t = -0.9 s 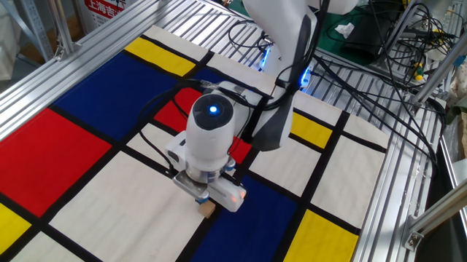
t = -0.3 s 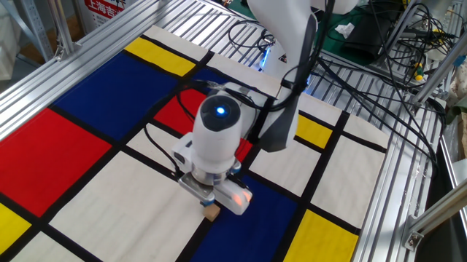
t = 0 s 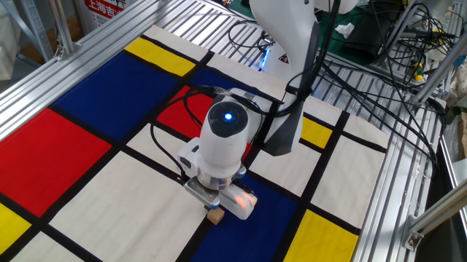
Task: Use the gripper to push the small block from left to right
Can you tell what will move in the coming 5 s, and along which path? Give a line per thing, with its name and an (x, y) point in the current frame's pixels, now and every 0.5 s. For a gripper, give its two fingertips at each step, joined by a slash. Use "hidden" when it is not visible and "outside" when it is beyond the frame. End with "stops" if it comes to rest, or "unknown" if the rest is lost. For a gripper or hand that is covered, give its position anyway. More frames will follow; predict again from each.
small wooden block: (215, 215) (220, 218) (221, 219) (222, 220) (223, 221) (225, 222) (229, 224) (229, 224) (231, 225) (239, 228) (239, 228)
gripper: (209, 208)/(209, 208) (215, 209)/(215, 209) (214, 211)/(214, 211) (210, 216)/(210, 216) (214, 217)/(214, 217) (216, 220)/(216, 220) (220, 220)/(220, 220) (220, 220)/(220, 220) (222, 220)/(222, 220) (230, 224)/(230, 224) (229, 224)/(229, 224)

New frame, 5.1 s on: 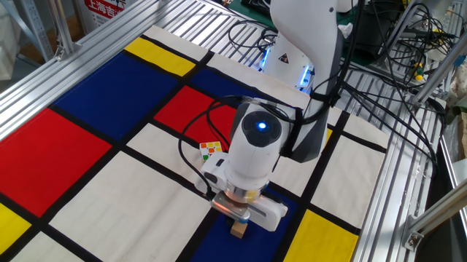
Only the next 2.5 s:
gripper: (229, 224)/(229, 224) (226, 217)/(226, 217) (220, 203)/(220, 203) (209, 183)/(209, 183) (197, 157)/(197, 157) (194, 136)/(194, 136)

